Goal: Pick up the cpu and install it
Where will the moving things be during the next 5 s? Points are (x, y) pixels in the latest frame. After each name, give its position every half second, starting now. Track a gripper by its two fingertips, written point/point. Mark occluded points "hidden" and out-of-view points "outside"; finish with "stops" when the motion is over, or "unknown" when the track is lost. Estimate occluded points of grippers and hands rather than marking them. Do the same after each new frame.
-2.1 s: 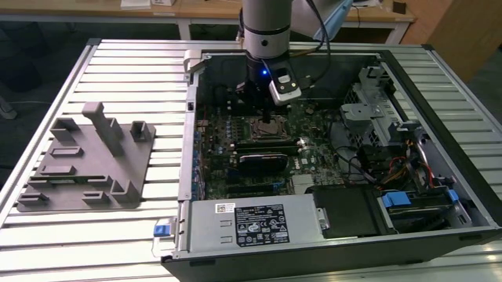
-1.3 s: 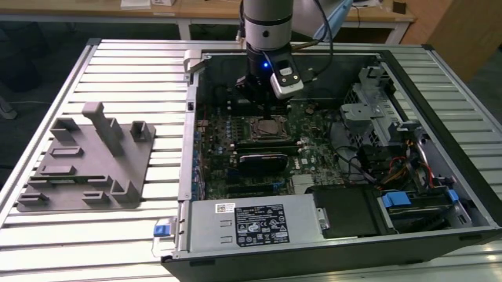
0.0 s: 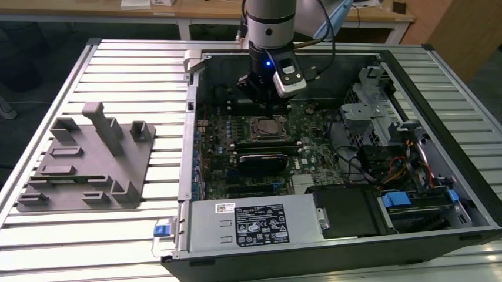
gripper: (269, 115)/(269, 115) (269, 115)/(269, 115) (269, 116)/(269, 116) (269, 118)/(269, 118) (270, 121)/(270, 121) (270, 124)/(270, 124) (271, 127)/(270, 127) (271, 129)/(270, 129) (270, 130)/(270, 130) stops

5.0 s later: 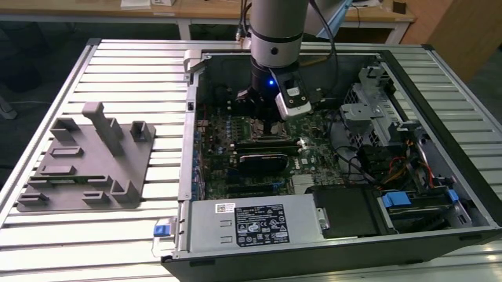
gripper: (267, 131)/(266, 131) (267, 132)/(266, 132) (267, 133)/(266, 133) (266, 132)/(265, 132) (265, 133)/(265, 133) (265, 134)/(265, 134) (264, 135)/(263, 135) (260, 136)/(259, 136) (259, 138)/(259, 138) stops

